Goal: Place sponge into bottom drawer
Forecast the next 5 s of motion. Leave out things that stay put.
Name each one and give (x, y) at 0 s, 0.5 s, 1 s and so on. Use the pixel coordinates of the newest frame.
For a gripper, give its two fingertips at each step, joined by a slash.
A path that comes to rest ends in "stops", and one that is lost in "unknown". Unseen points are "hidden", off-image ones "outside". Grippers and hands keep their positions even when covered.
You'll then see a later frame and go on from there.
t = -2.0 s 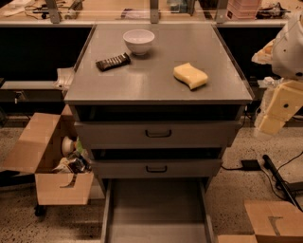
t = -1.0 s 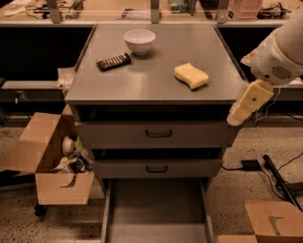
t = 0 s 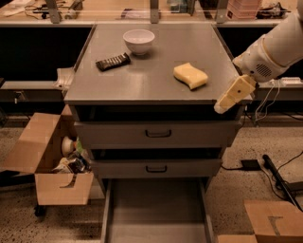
yellow sponge: (191, 76) (191, 76) (191, 76) (191, 76) (191, 76) (187, 76) (182, 76) (192, 75) (202, 81) (202, 96) (207, 132)
robot gripper: (219, 110)/(223, 98) (206, 99)/(209, 87) (193, 87)/(196, 75) (187, 88)/(191, 72) (182, 88)/(187, 69) (179, 85)/(184, 70) (176, 82)/(181, 71) (187, 83)/(192, 68) (197, 89)/(201, 72) (198, 105)/(201, 86) (204, 142)/(203, 122)

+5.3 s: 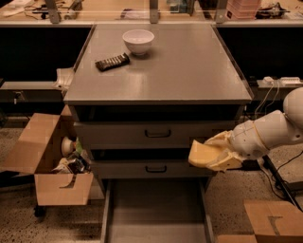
yellow sponge: (210, 156) (206, 164) (198, 183) (191, 200) (189, 205) (185, 209) (179, 214) (172, 217) (167, 219) stops
robot gripper: (208, 167)/(204, 145) (204, 174)/(201, 153) (197, 192)/(193, 172) (191, 209)/(187, 190) (188, 214)/(184, 195) (185, 218)/(181, 199) (179, 223)/(175, 205) (173, 225)/(168, 209) (168, 226)/(164, 211) stops

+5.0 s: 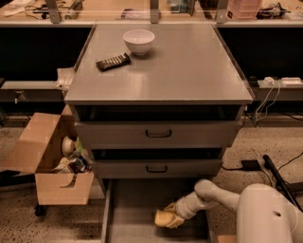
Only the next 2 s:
yellow sponge: (166, 219) (167, 220) (167, 221) (168, 222) (171, 223)
robot gripper: (167, 226)/(164, 211) (167, 227)/(164, 211) (167, 228)/(165, 212) (169, 231)/(166, 209) (175, 236)/(169, 198)

